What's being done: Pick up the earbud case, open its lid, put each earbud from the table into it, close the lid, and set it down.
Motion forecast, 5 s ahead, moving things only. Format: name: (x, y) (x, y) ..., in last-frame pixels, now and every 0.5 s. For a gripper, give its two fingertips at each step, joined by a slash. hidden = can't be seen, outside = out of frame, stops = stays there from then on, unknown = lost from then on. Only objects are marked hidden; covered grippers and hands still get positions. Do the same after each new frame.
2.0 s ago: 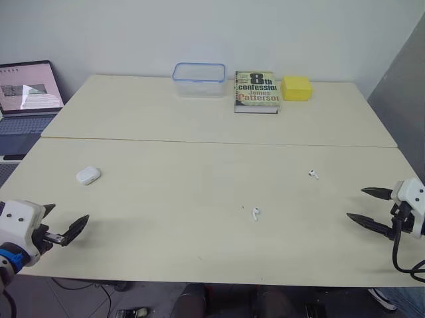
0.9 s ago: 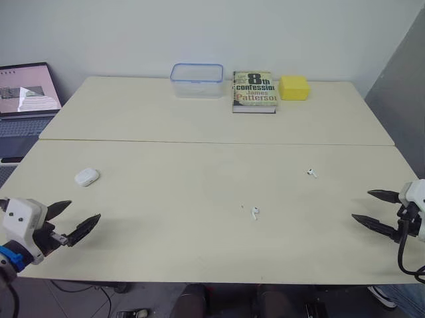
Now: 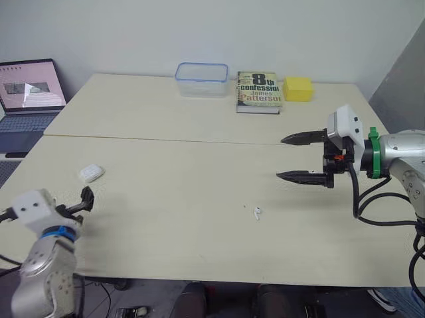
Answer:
white earbud case: (91, 174) (87, 175) (87, 175) (105, 174) (163, 179) (241, 193) (245, 200) (244, 198) (246, 193) (254, 188) (260, 193)
white earbud: (258, 213) (255, 212) (255, 212) (257, 212) (257, 212) (252, 212) hidden hidden hidden (251, 212) (249, 211)
left gripper: (45, 192)/(88, 187) (72, 180)/(104, 174) (74, 178)/(99, 172) (95, 176)/(114, 173) (156, 175)/(172, 185) (242, 181)/(248, 208) (246, 186)/(249, 215) (246, 184)/(248, 214) (238, 188)/(242, 218) (232, 188)/(238, 218) (242, 180)/(248, 211)
right gripper: (280, 141)/(276, 175) (275, 138)/(272, 172) (273, 141)/(270, 175) (277, 149)/(273, 183) (279, 167)/(273, 195) (264, 195)/(257, 211) (246, 197)/(240, 211) (242, 201)/(237, 211) (244, 195)/(239, 205) (253, 187)/(250, 198) (261, 188)/(259, 203)

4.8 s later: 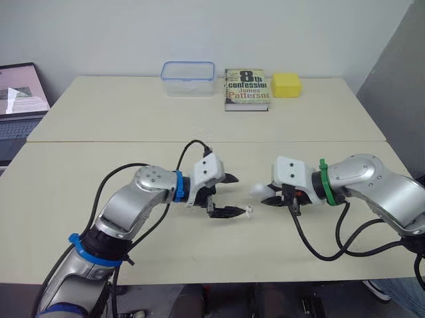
white earbud case: (262, 193) (257, 194) (253, 195) (254, 196) (248, 194) (242, 192) (237, 191) stops
left gripper: (239, 180)/(246, 211) (245, 181)/(250, 212) (251, 180)/(254, 212) (251, 178)/(255, 209) (245, 182)/(250, 205) (240, 186)/(244, 201) (235, 189)/(240, 198) (234, 190)/(240, 199) (233, 192)/(239, 201) (233, 193)/(239, 203) (233, 195)/(238, 204)
right gripper: (263, 187)/(260, 202) (259, 188)/(256, 203) (256, 189)/(253, 204) (259, 189)/(257, 206) (267, 182)/(267, 206) (275, 176)/(276, 205) (274, 169)/(277, 204) (238, 162)/(242, 200) (233, 158)/(236, 197) (236, 156)/(238, 194) (239, 153)/(239, 191)

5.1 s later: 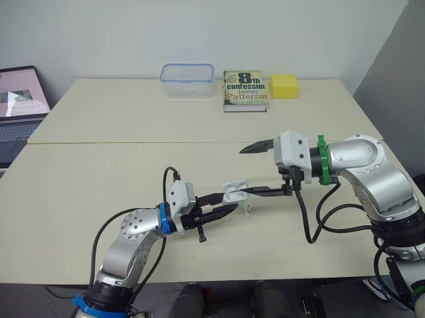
white earbud case: (236, 192) (217, 177) (198, 162) (191, 155) (192, 153) (193, 152) (193, 155) (193, 158) (193, 162) (193, 166) (193, 166)
white earbud: (247, 211) (248, 211) (250, 211) (251, 211) (252, 211) (253, 211) (254, 211) (267, 215) (300, 224) (332, 233) (341, 235)
left gripper: (232, 195)/(238, 205) (214, 181)/(222, 187) (196, 166)/(205, 170) (189, 159)/(199, 162) (190, 157)/(200, 161) (191, 157)/(201, 160) (191, 159)/(201, 163) (191, 162)/(201, 166) (191, 166)/(201, 170) (191, 170)/(202, 174) (191, 170)/(202, 174)
right gripper: (239, 152)/(240, 190) (260, 155)/(257, 191) (281, 157)/(275, 191) (283, 168)/(274, 200) (273, 185)/(261, 214) (264, 199)/(251, 224) (259, 203)/(249, 216) (266, 209)/(261, 216) (293, 217)/(295, 228) (320, 224)/(329, 240) (325, 215)/(339, 246)

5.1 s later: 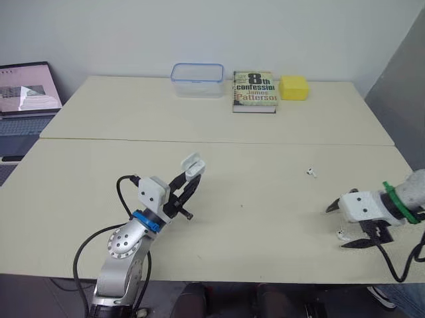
white earbud case: (193, 166) (194, 170) (194, 170) (196, 167) (202, 160) (210, 158) (211, 158) (213, 159) stops
white earbud: (342, 235) (341, 235) (341, 234) (316, 215) (258, 174) (218, 153) (210, 155) (211, 160) stops
left gripper: (191, 170)/(202, 174) (192, 174)/(202, 178) (192, 174)/(202, 178) (194, 171)/(204, 175) (200, 164)/(211, 168) (208, 162)/(219, 166) (209, 162)/(220, 167) (211, 164)/(221, 168) stops
right gripper: (325, 212)/(340, 246) (333, 215)/(337, 244) (334, 222)/(337, 240) (312, 210)/(313, 218) (256, 169)/(253, 178) (218, 148)/(213, 156) (210, 150)/(204, 158) (211, 156)/(206, 163) (218, 152)/(202, 172) (282, 150)/(269, 170) (305, 163)/(287, 177)

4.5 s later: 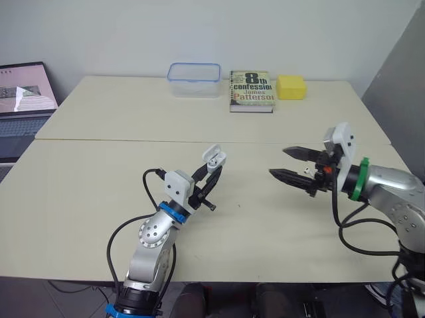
white earbud case: (214, 158) (215, 158) (216, 158) (215, 159) (214, 161) (214, 162) (215, 163) (215, 164) stops
white earbud: (212, 162) (213, 162) (214, 162) (214, 163) (213, 165) (212, 166) (213, 167) (214, 168) (214, 169) stops
white earbud: (308, 172) (307, 171) (306, 171) (309, 188) (312, 205) (315, 220) (318, 223) (321, 226) (321, 226) (317, 220) (312, 214)
left gripper: (212, 162)/(222, 166) (212, 162)/(223, 166) (213, 162)/(224, 166) (212, 163)/(223, 167) (212, 164)/(222, 168) (211, 166)/(222, 170) (212, 167)/(223, 171) (213, 168)/(223, 172) (213, 169)/(223, 173) stops
right gripper: (282, 150)/(269, 170) (305, 163)/(287, 177) (327, 176)/(305, 183) (320, 190)/(305, 197) (313, 204)/(305, 212) (308, 215)/(306, 224) (313, 213)/(311, 229) (318, 211)/(316, 234) (319, 209)/(317, 234) (314, 209)/(312, 226) (308, 209)/(307, 217)

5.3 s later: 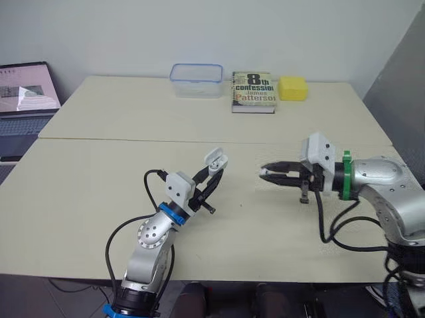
white earbud case: (216, 161) (220, 157) (220, 155) (221, 156) (222, 156) (223, 155) (225, 156) (240, 173) (258, 194) (259, 198) (257, 198)
white earbud: (214, 165) (218, 162) (218, 160) (219, 160) (220, 160) (221, 160) (223, 160) (236, 175) (252, 193) hidden hidden
white earbud: (265, 172) (232, 140) (228, 142) (227, 147) (227, 149) (228, 151) (231, 155) (247, 172) (266, 193) hidden hidden
left gripper: (213, 165)/(224, 169) (217, 162)/(227, 166) (218, 159)/(229, 163) (219, 159)/(230, 163) (220, 160)/(230, 164) (220, 160)/(231, 164) (222, 161)/(233, 166) (237, 176)/(245, 184) (254, 195)/(260, 206) stops
right gripper: (261, 167)/(259, 176) (230, 134)/(226, 142) (228, 136)/(222, 144) (227, 141)/(222, 149) (227, 144)/(222, 151) (234, 137)/(221, 160) (262, 122)/(245, 156) (285, 133)/(273, 160) (282, 159)/(279, 170) (272, 176)/(270, 184) (266, 187)/(265, 191)

